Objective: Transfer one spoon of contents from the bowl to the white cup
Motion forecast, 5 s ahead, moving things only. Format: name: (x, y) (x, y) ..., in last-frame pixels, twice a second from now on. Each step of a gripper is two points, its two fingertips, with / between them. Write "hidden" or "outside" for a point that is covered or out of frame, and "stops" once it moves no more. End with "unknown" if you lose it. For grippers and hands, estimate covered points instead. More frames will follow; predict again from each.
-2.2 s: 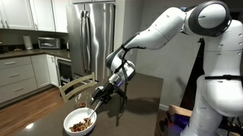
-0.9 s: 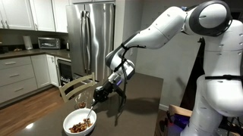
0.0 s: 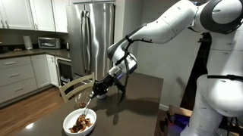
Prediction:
metal spoon: (86, 108) (88, 106) (90, 105) (92, 103) (93, 98) (94, 92) (96, 88) (100, 86) (104, 84) (107, 83) (107, 83)
spoonful of trail mix: (81, 118) (82, 117) (85, 115) (87, 112) (88, 107) (88, 101) (90, 97) (94, 95) (98, 92) (101, 91) (102, 90)
gripper: (91, 98)/(90, 98) (92, 97)/(91, 97) (95, 97)/(94, 97) (98, 94)/(97, 94) (98, 90)/(98, 90) (98, 84)/(98, 84) (100, 82)/(100, 82) (104, 79)/(103, 79) (108, 79)/(108, 78) (111, 79)/(111, 79) (112, 79)/(111, 79)

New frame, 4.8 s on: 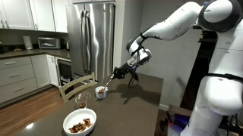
gripper: (111, 79)/(111, 79) (112, 78)/(112, 77) (112, 76)/(112, 76) (113, 77)/(112, 77) (111, 76)/(111, 76) (111, 76)/(111, 76) (111, 76)/(111, 75) stops

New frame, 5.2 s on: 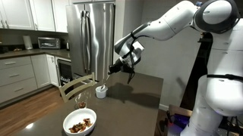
metal spoon: (106, 80) (105, 79) (104, 77) (102, 78) (99, 80) (95, 83) (92, 91) (90, 99) (91, 106) (91, 113) (91, 117)
gripper: (109, 74)/(109, 74) (108, 73)/(107, 73) (107, 71)/(107, 71) (105, 71)/(104, 71) (103, 74)/(102, 73) (99, 77)/(98, 76) (95, 83)/(94, 82) (95, 89)/(94, 89) (94, 94)/(93, 94) (95, 103)/(95, 103) (96, 107)/(95, 106)

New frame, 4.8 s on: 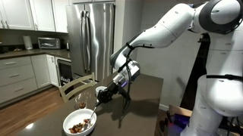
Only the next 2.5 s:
gripper: (96, 106)/(95, 106) (98, 108)/(95, 107) (104, 105)/(96, 104) (109, 96)/(100, 98) (115, 86)/(106, 87) (118, 70)/(109, 69)

